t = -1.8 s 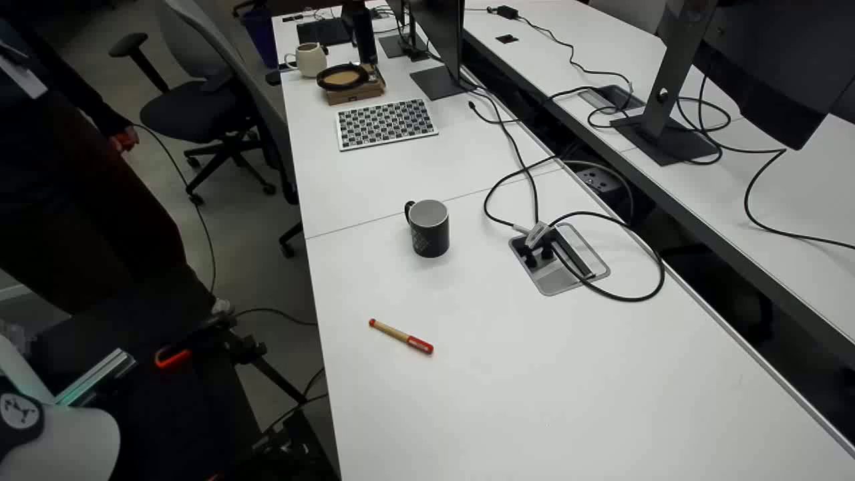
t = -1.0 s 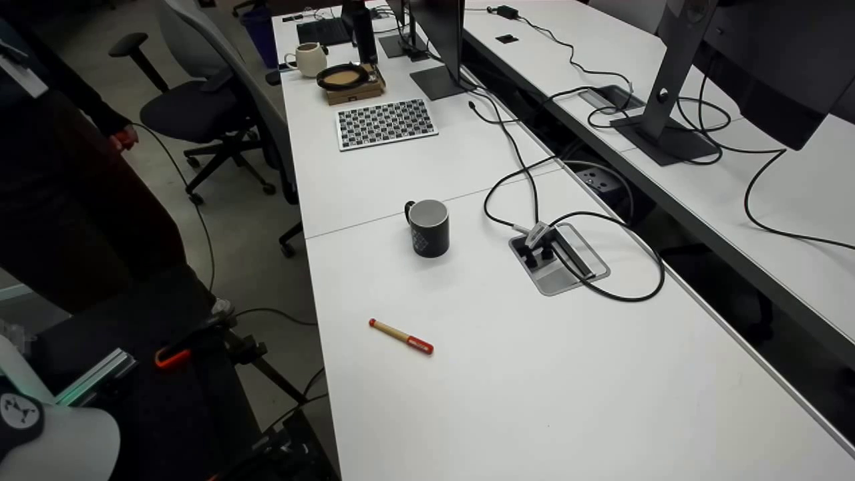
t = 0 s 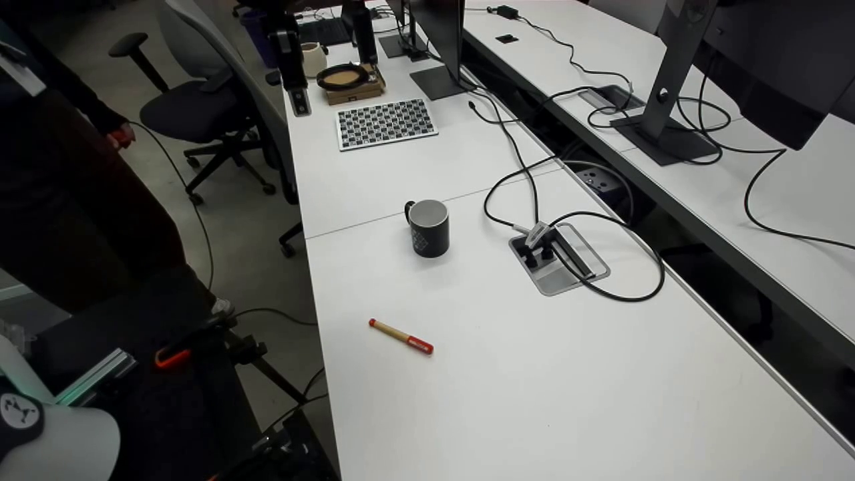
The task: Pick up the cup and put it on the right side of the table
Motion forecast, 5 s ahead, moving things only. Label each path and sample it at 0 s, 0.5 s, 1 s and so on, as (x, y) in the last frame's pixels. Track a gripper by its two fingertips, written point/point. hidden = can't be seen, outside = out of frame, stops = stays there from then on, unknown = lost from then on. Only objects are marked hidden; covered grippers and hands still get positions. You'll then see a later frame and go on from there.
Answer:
gripper: (307, 114)/(298, 84) (308, 120)/(297, 90) (326, 173)/(303, 149) (370, 195)/(351, 175) (394, 211)/(387, 189) (397, 215)/(391, 192) (408, 218)/(393, 187) (413, 226)/(395, 192) (420, 212)/(403, 180) (437, 217)/(422, 185) (441, 227)/(428, 194)

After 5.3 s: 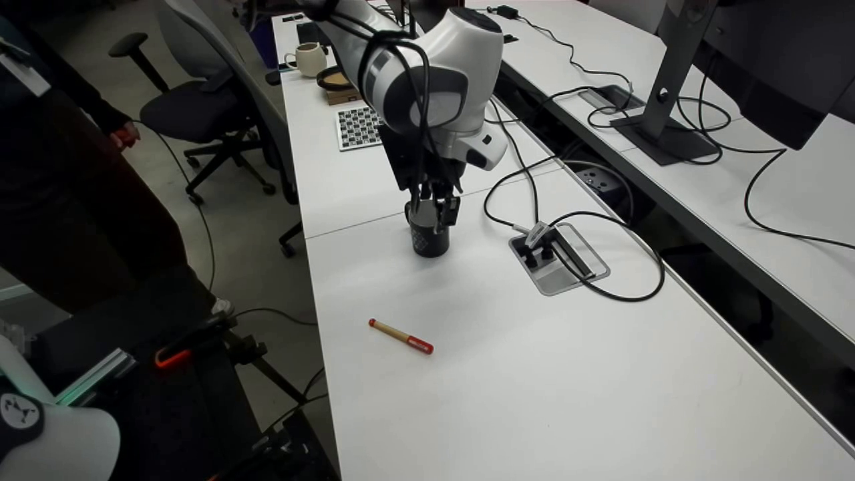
black mug: (427, 227) (427, 227) (427, 227) (428, 227) (419, 230) (418, 229) (416, 226) (419, 222) (439, 217) (463, 222) (484, 233)
gripper: (440, 232)/(426, 201) (442, 236)/(429, 205) (438, 247)/(426, 216) (431, 249)/(423, 227) (426, 240)/(425, 236) (426, 239)/(425, 236) (424, 237)/(422, 234) (423, 234)/(422, 231) (444, 228)/(443, 225) (472, 228)/(471, 224) (491, 243)/(490, 239)

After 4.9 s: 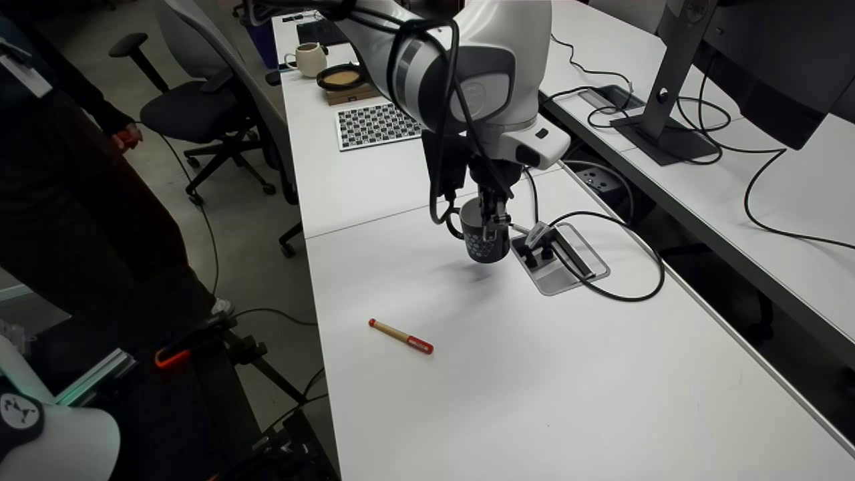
black mug: (484, 230) (483, 256) (481, 289) (467, 306) (463, 302) (462, 303) (460, 306) (457, 308) (453, 309) stops
gripper: (490, 240)/(489, 236) (487, 267)/(487, 264) (478, 302)/(479, 298) (454, 323)/(456, 319) (448, 313)/(451, 310) (446, 315)/(449, 311) (446, 319)/(449, 315) (438, 322)/(440, 318) (435, 324)/(438, 320) (433, 333)/(449, 309) (443, 326)/(468, 283)

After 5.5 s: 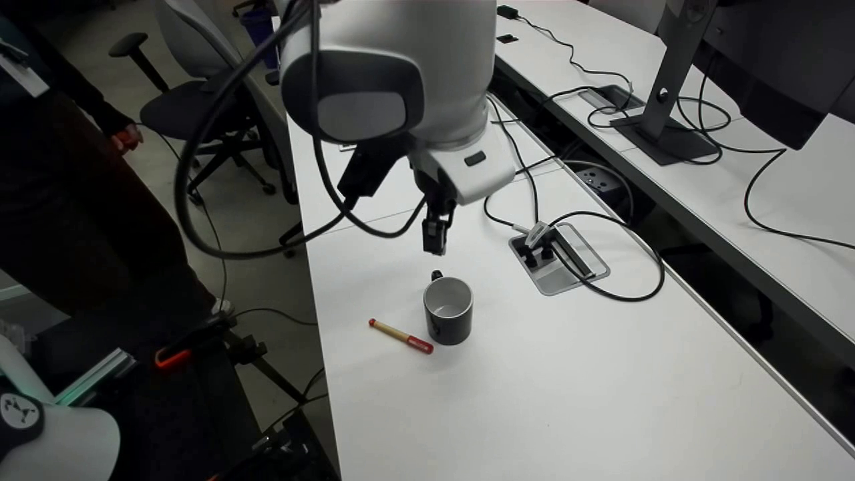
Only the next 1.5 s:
gripper: (441, 253)/(453, 207) (412, 194)/(405, 151) (400, 192)/(377, 152) (398, 201)/(366, 164)

